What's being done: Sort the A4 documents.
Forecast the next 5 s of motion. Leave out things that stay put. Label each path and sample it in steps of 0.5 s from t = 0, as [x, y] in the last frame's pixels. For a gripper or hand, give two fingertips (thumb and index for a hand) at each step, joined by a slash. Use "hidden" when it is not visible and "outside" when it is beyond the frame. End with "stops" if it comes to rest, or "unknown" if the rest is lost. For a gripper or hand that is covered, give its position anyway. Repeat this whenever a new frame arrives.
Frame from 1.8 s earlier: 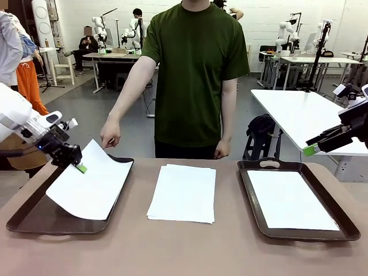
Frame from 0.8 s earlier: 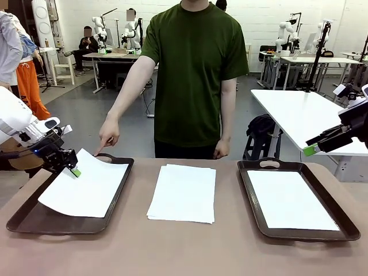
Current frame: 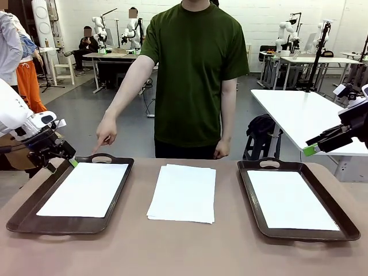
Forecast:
white A4 sheet: [185, 193] [185, 193] [185, 193] [185, 193] [185, 193] [185, 193] [185, 193] [185, 193] [185, 191] [185, 182] [183, 168]
hand on the left: [106, 142]/[93, 154] [141, 128]/[137, 131] [153, 146]/[150, 148] [155, 150]/[152, 152] [156, 150]/[152, 152] [156, 150]/[152, 152] [154, 149]/[151, 151] [149, 143]/[144, 145] [157, 136]/[148, 140] [163, 152]/[154, 157] [167, 158]/[157, 164]
hand on the right: [214, 155]/[218, 158] [217, 156]/[221, 157] [215, 157]/[219, 159] [215, 156]/[219, 158] [215, 156]/[218, 158] [214, 156]/[218, 158] [214, 155]/[218, 157] [214, 151]/[220, 152] [215, 147]/[223, 149] [209, 149]/[214, 153] [201, 146]/[206, 152]
robot's left gripper: [74, 166]/[56, 172] [75, 165]/[56, 171] [75, 165]/[56, 171] [82, 162]/[63, 166] [116, 121]/[104, 113] [96, 136]/[94, 127] [93, 134]/[86, 127] [94, 134]/[86, 130] stops

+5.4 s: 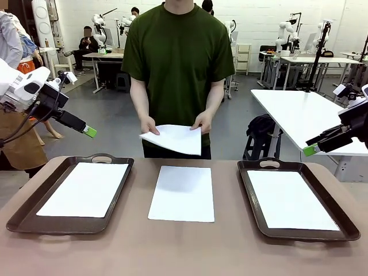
white A4 sheet: [174, 138] [171, 127] [169, 122] [171, 124] [166, 135] [170, 142] [178, 141] [179, 140] [177, 139] [174, 137] [170, 137]
hand on the left: [159, 134]/[151, 136] [155, 124]/[148, 127] [155, 119]/[147, 122] [156, 122]/[149, 124] [151, 129]/[144, 131] [153, 131]/[145, 133] [162, 130]/[154, 132] [164, 128]/[156, 130] [163, 127]/[154, 129] [160, 124]/[152, 127] [156, 122]/[148, 125]
hand on the right: [191, 129]/[200, 132] [192, 124]/[200, 128] [194, 121]/[201, 125] [194, 121]/[201, 125] [253, 149]/[269, 156] [265, 155]/[283, 163] [270, 156]/[289, 164] [274, 156]/[292, 166] [272, 157]/[290, 166] stops
robot's right gripper: [309, 145]/[305, 152] [309, 145]/[305, 152] [309, 145]/[305, 152] [309, 145]/[305, 152] [309, 145]/[305, 152] [309, 145]/[305, 152] [309, 145]/[305, 152] [288, 152]/[286, 153] [251, 151]/[247, 141] [219, 146]/[215, 131] [200, 144]/[197, 127]

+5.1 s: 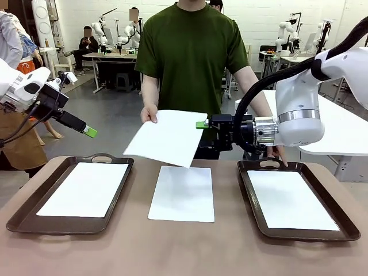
white A4 sheet: [169, 137] [169, 129] [172, 130] [173, 131] [174, 131] [175, 131] [174, 131] [174, 132] [175, 138] [186, 142] [185, 141]
hand on the left: [156, 122]/[148, 124] [155, 119]/[147, 122] [158, 120]/[149, 122] [159, 120]/[151, 123] [159, 120]/[151, 123] [159, 121]/[151, 123] [158, 120]/[150, 123] [156, 125]/[149, 128] [149, 138]/[145, 142] [152, 154]/[149, 156] [156, 154]/[152, 156]
robot's right gripper: [199, 144]/[196, 126] [215, 149]/[210, 131] [209, 140]/[204, 121] [201, 143]/[197, 124] [197, 135]/[195, 114] [192, 135]/[191, 118] [190, 132]/[189, 124] [190, 128]/[190, 128] stops

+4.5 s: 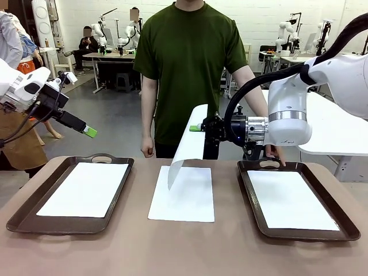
white A4 sheet: [186, 142] [185, 141] [186, 142] [220, 145] [244, 156] [248, 174] [259, 194] [275, 197] [281, 199] [286, 198] [287, 196]
hand on the right: [269, 155]/[285, 166] [269, 155]/[285, 165] [270, 155]/[287, 164] [271, 155]/[287, 165] [271, 155]/[287, 164] [271, 154]/[288, 163] [271, 154]/[288, 162] [271, 154]/[289, 162] [273, 152]/[291, 161] stops
robot's right gripper: [190, 129]/[190, 129] [190, 129]/[190, 129] [190, 129]/[190, 129] [221, 135]/[221, 135] [249, 143]/[249, 143] [256, 160]/[256, 160] [264, 184]/[264, 184] [283, 185]/[283, 185] [289, 187]/[289, 187] [297, 186]/[297, 186] [297, 186]/[297, 186]

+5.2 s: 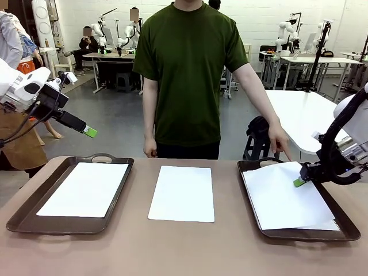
hand on the right: [274, 152]/[292, 161] [274, 152]/[293, 160] [247, 140]/[257, 144] [223, 144]/[227, 146] [217, 154]/[220, 156] stops
robot's right gripper: [297, 185]/[296, 185] [304, 184]/[295, 180] [321, 183]/[301, 180] [324, 181]/[303, 179] [324, 181]/[303, 179] [324, 181]/[303, 179] [325, 180]/[304, 179] [331, 136]/[315, 137] [331, 137]/[322, 144] [327, 141]/[323, 146] [331, 142]/[328, 147]

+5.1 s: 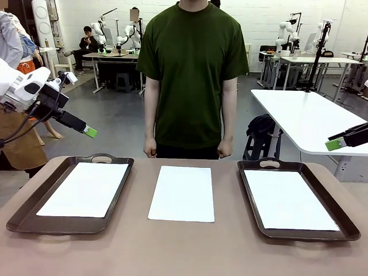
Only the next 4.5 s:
white A4 sheet: [183, 193] [183, 193] [188, 194] [180, 149] [173, 120] [175, 117] [180, 116] [179, 119] [186, 121] [187, 122]
hand on the left: [155, 154]/[152, 156] [152, 149]/[149, 153] [180, 170]/[171, 168] [167, 136]/[159, 137] [158, 116]/[151, 118] [163, 113]/[156, 116] [167, 114]/[161, 117] [109, 142]/[99, 152] [104, 143]/[91, 159] [108, 139]/[94, 154]
hand on the right: [219, 155]/[222, 157] [212, 144]/[216, 148] [204, 161]/[214, 172] [198, 136]/[207, 142] [193, 120]/[201, 123] [200, 116]/[194, 121] [204, 116]/[197, 121] [203, 119]/[200, 123] [200, 119]/[205, 123] [202, 117]/[209, 120]

